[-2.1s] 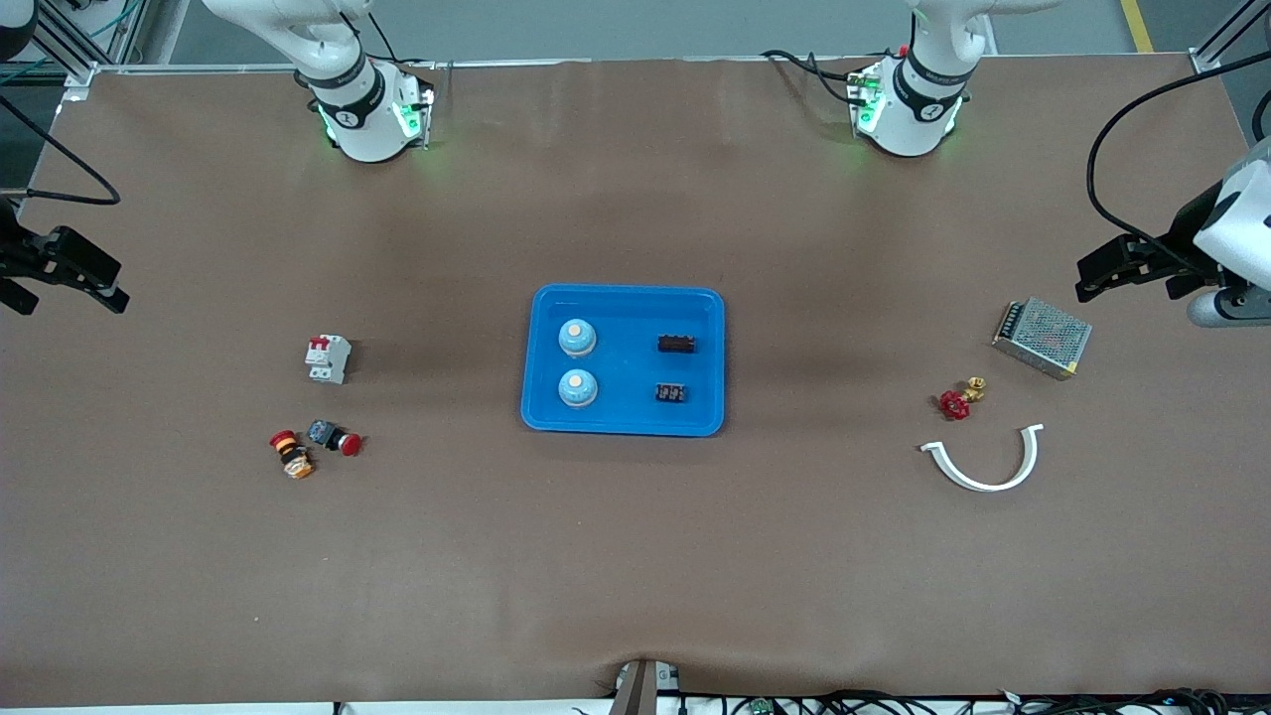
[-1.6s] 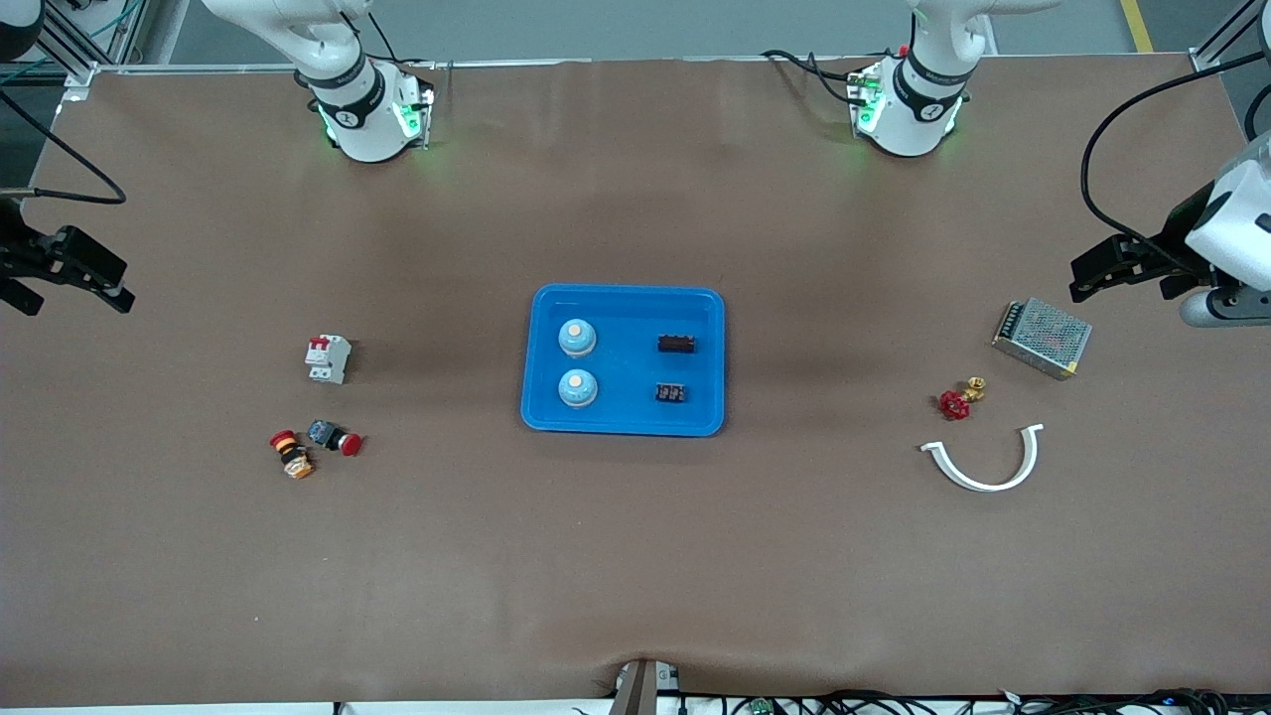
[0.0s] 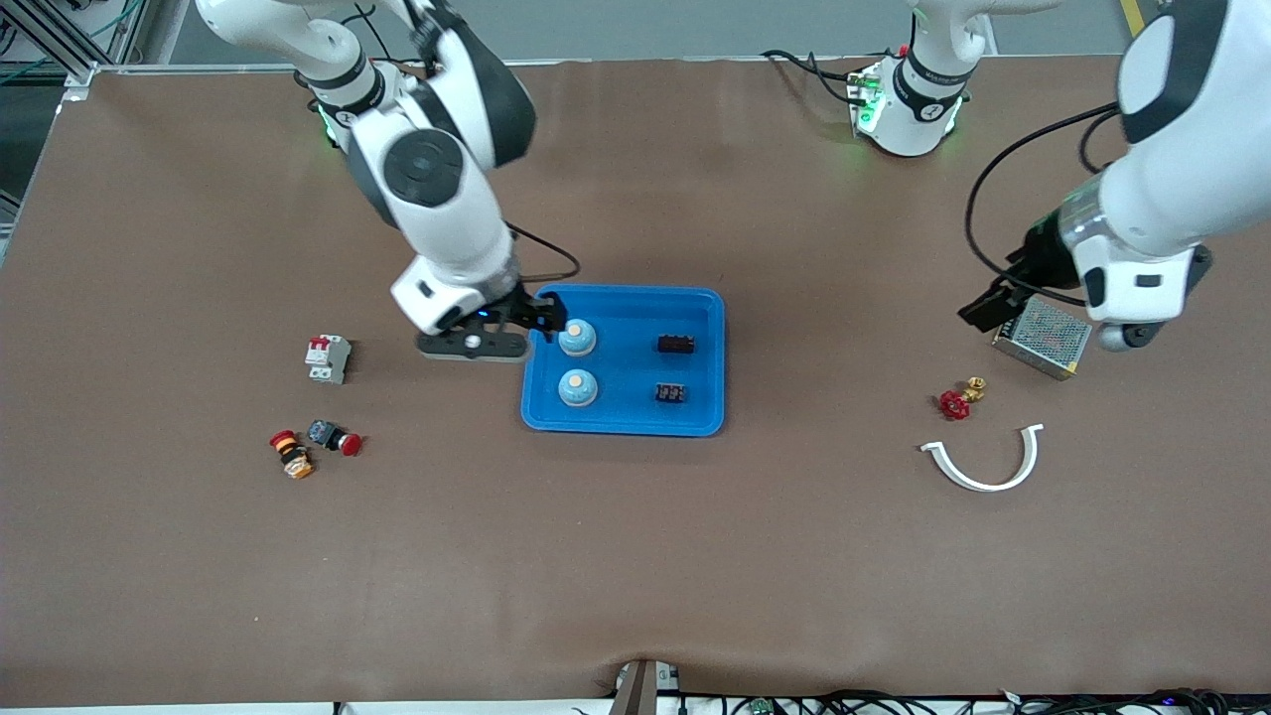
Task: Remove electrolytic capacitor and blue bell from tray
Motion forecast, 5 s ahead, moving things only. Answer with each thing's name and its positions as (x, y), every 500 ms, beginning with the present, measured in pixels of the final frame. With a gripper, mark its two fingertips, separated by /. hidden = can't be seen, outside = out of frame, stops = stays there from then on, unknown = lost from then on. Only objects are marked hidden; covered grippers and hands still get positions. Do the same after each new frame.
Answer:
blue bell: (578, 387) (578, 387) (578, 387) hidden hidden hidden hidden hidden hidden (414, 408) (285, 414)
robot's left gripper: (967, 317)/(1010, 267) (903, 341)/(928, 282) (839, 371)/(848, 310) (779, 358)/(786, 300) (736, 350)/(744, 295) (692, 333)/(701, 283) (684, 337)/(692, 289) (684, 348)/(690, 301) (684, 370)/(688, 323) (678, 370)/(684, 324) (669, 367)/(675, 321)
robot's right gripper: (483, 334)/(546, 337) (536, 367)/(593, 366) (536, 374)/(591, 374) (546, 378)/(599, 377) (552, 377)/(604, 376) (550, 384)/(600, 383) (551, 386)/(599, 385) (558, 388)/(594, 387) (539, 391)/(577, 389) (384, 408)/(426, 391) (255, 424)/(291, 396)

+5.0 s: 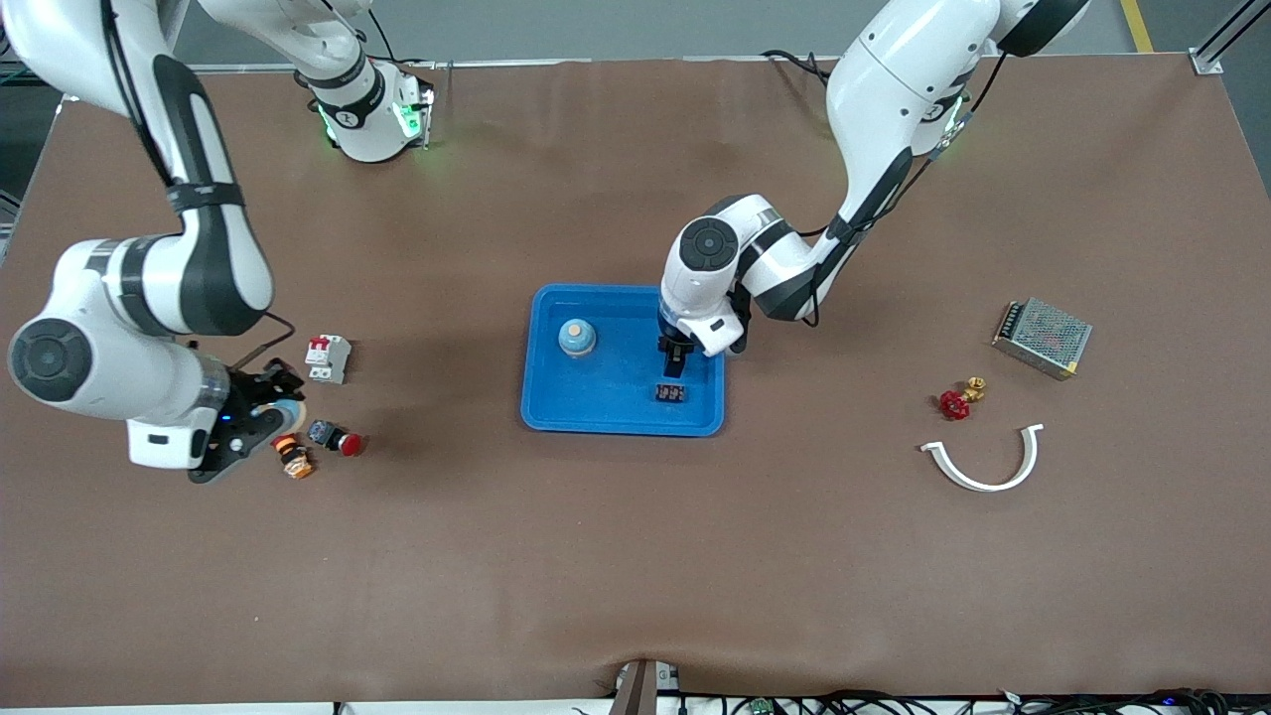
blue bell: (286, 415) (268, 405) (250, 395) (232, 385) (238, 384) stops
robot's left gripper: (669, 367)/(675, 321) (671, 370)/(677, 324) (670, 359)/(673, 336) (666, 352)/(670, 336) (669, 357)/(674, 341) (686, 367)/(695, 352) (734, 353)/(749, 342) (791, 334)/(808, 327) (825, 314)/(843, 311) (846, 308)/(863, 307) (848, 301)/(865, 301)
robot's right gripper: (261, 423)/(298, 396) (214, 426)/(245, 396) (223, 404)/(251, 377) (212, 397)/(240, 370) (219, 394)/(247, 368) (225, 395)/(253, 369) (219, 399)/(257, 362) (195, 395)/(239, 355) (231, 366)/(292, 337) (371, 328)/(436, 319) (480, 308)/(540, 314)

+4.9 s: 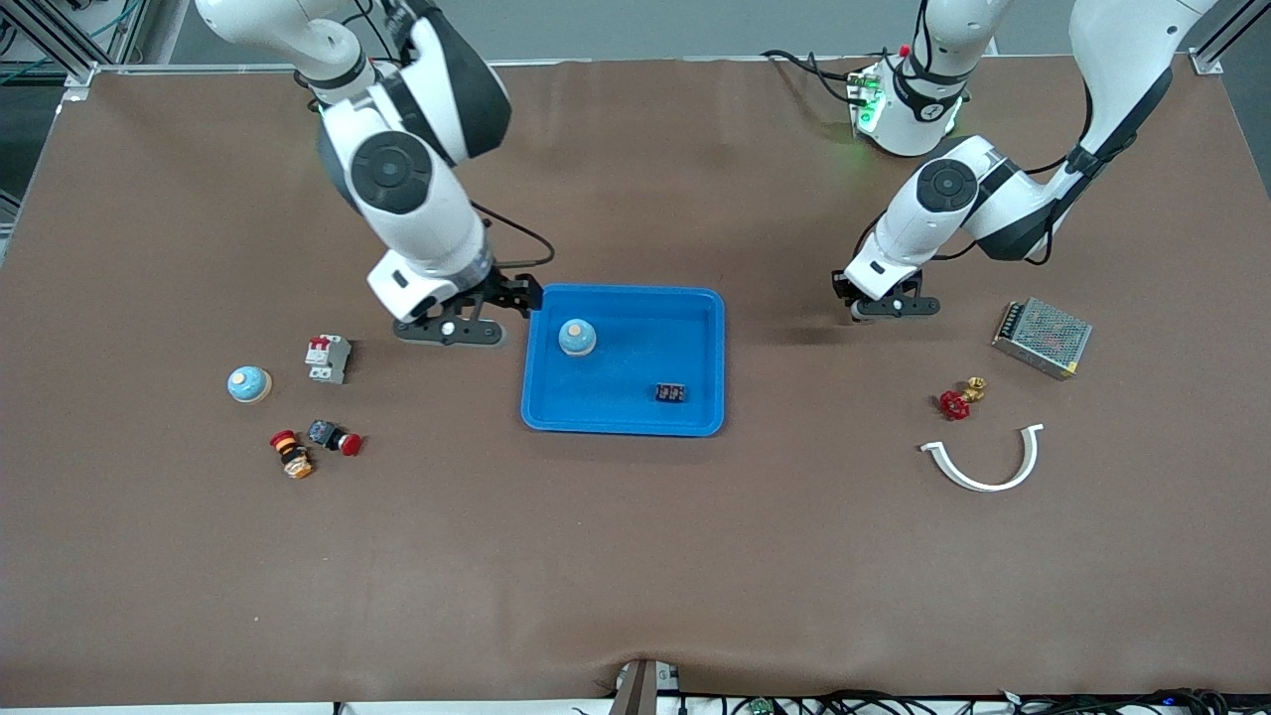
blue bell: (576, 338) (576, 338) (576, 338) (576, 338) hidden hidden hidden hidden hidden (490, 358) (421, 365)
robot's left gripper: (849, 302)/(866, 302) (844, 294)/(861, 296) (834, 286)/(851, 287) (832, 285)/(849, 287) (841, 289)/(857, 291) (844, 293)/(859, 294) (838, 291)/(866, 295) (829, 288)/(877, 293) (813, 304)/(862, 298) (782, 325)/(829, 306) (766, 336)/(809, 308)
robot's right gripper: (461, 308)/(524, 311) (526, 308)/(581, 315) (541, 315)/(594, 321) (558, 327)/(608, 332) (555, 336)/(604, 342) (553, 336)/(602, 343) (553, 337)/(601, 343) (562, 340)/(595, 344) (552, 340)/(585, 344) (469, 352)/(507, 349) (403, 360)/(440, 351)

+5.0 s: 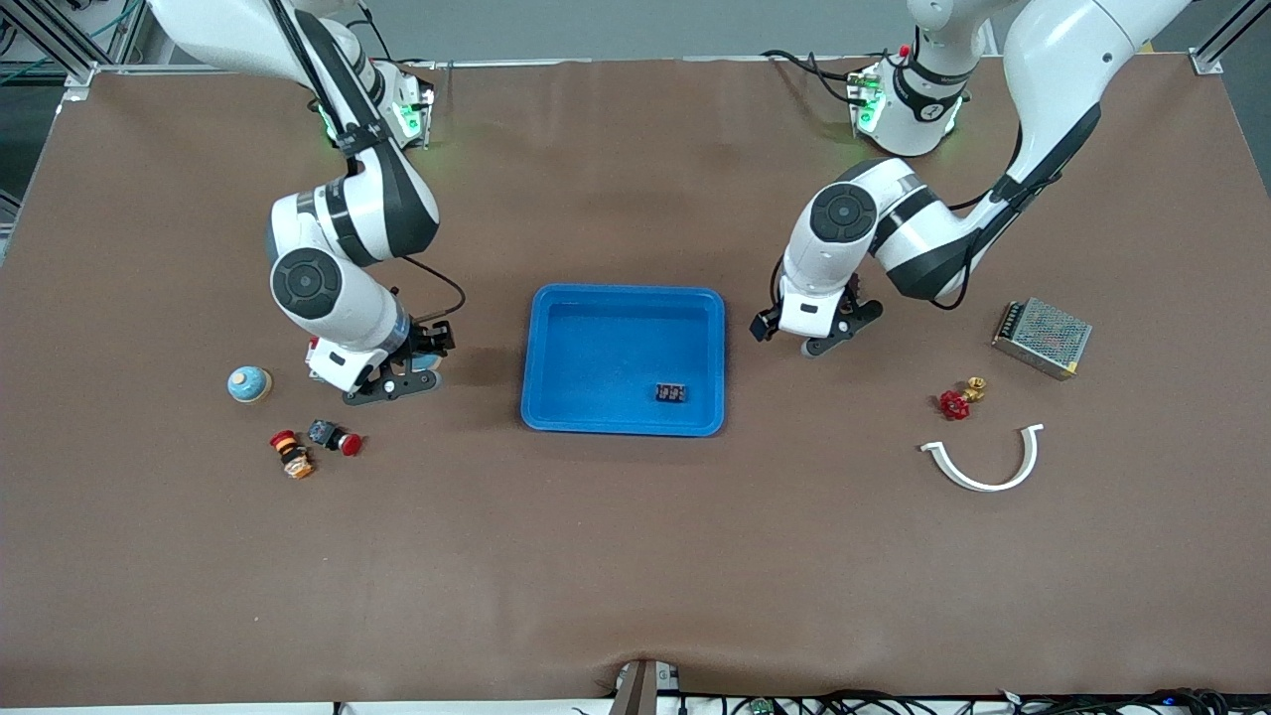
blue bell: (421, 365) (415, 366) (387, 373) stops
robot's left gripper: (767, 335)/(810, 308) (745, 356)/(776, 317) (720, 389)/(739, 342) (701, 403)/(714, 355) (690, 408)/(698, 359) (677, 410)/(684, 362) (676, 413)/(682, 364) (673, 413)/(680, 365) (668, 410)/(677, 363) (666, 412)/(675, 364) (666, 403)/(671, 377)
robot's right gripper: (404, 360)/(441, 351) (397, 365)/(432, 355) (367, 376)/(402, 363) (360, 385)/(394, 371) (366, 391)/(398, 377) (367, 392)/(399, 377) (358, 395)/(406, 374) (339, 373)/(390, 352) (222, 315)/(289, 301) (44, 295)/(126, 295) (15, 304)/(95, 311)

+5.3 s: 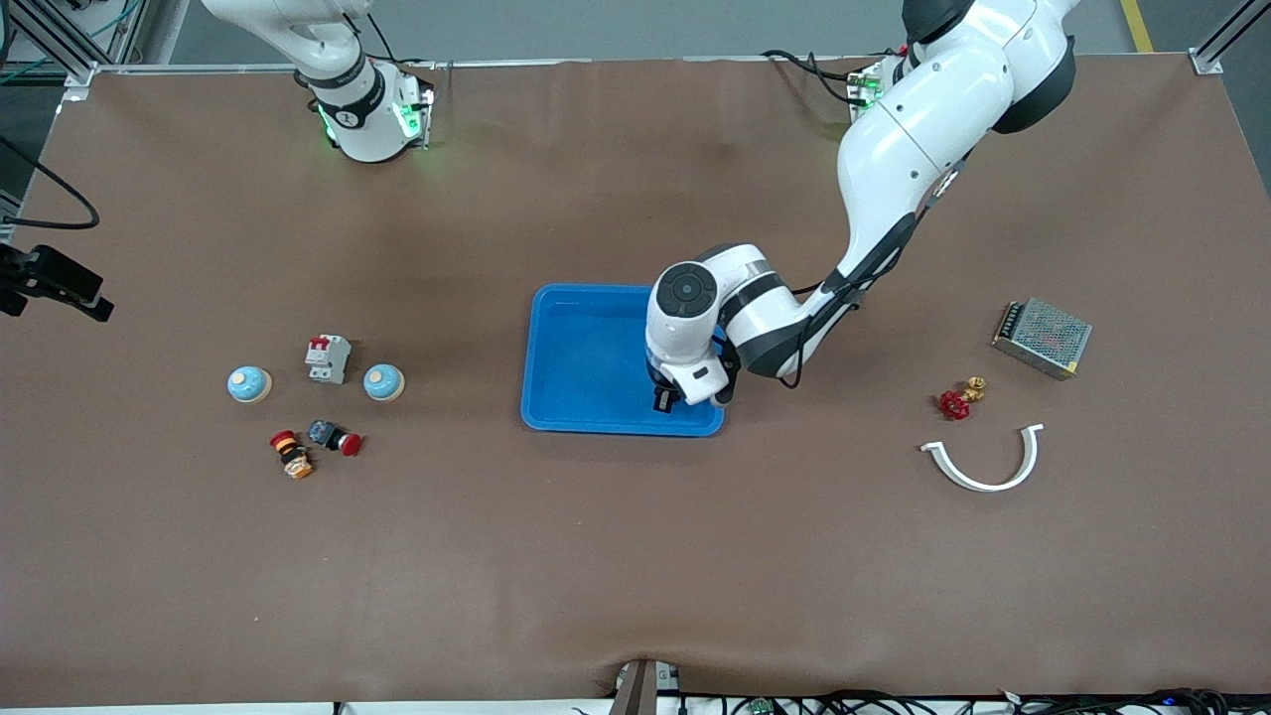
robot's left gripper: (665, 399)/(669, 382) (672, 402)/(677, 384) (681, 394)/(691, 377) (731, 367)/(748, 357) (782, 367)/(801, 361) (815, 379)/(834, 377) (833, 374)/(852, 374) (854, 354)/(874, 356) (835, 348)/(854, 350) stops
robot's right gripper: (24, 309)/(105, 314) (8, 312)/(93, 313) outside/(83, 320) (3, 320)/(88, 324) (14, 310)/(98, 313) (16, 306)/(100, 309) (20, 314)/(103, 317) (8, 308)/(93, 311) (28, 290)/(109, 293) stops

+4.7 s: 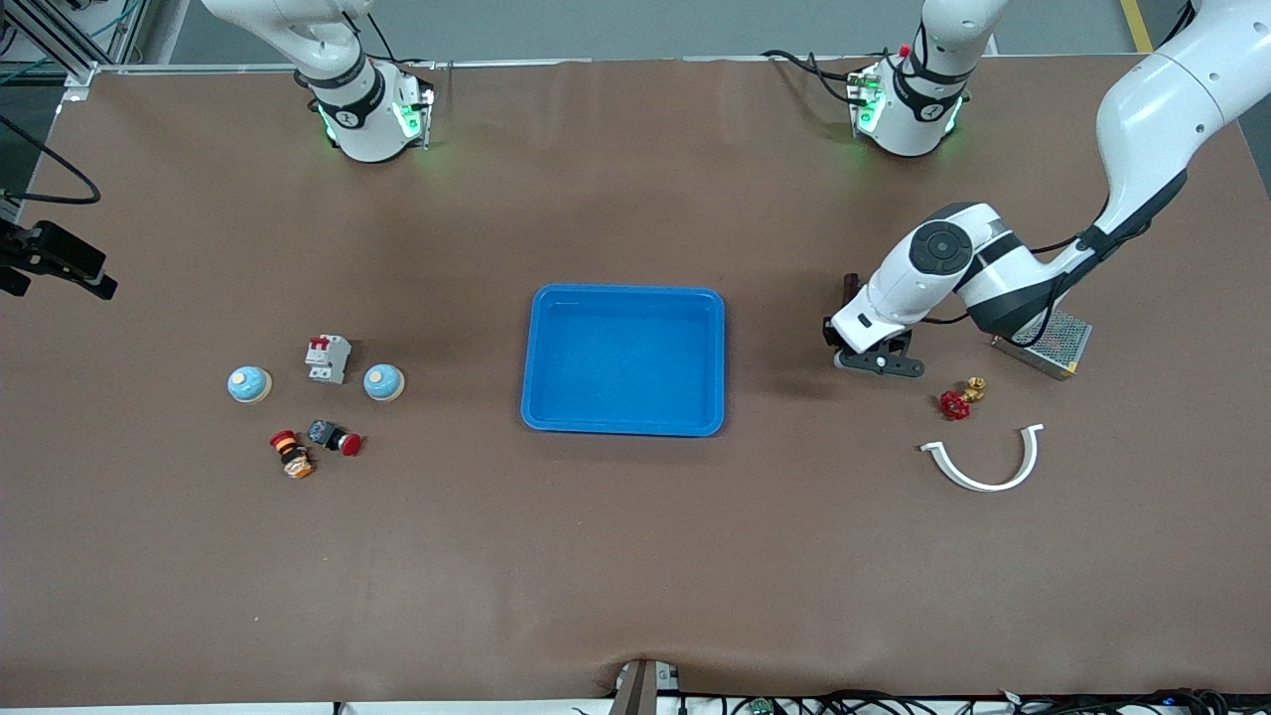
robot's left gripper: (840, 351)/(858, 354) (841, 354)/(859, 357) (840, 355)/(858, 358) (836, 359)/(854, 361) (830, 358)/(859, 359) (822, 375)/(872, 371) (825, 386)/(876, 380) (829, 390)/(881, 380) (865, 415)/(913, 392) (943, 437)/(995, 408) (996, 444)/(1053, 415)

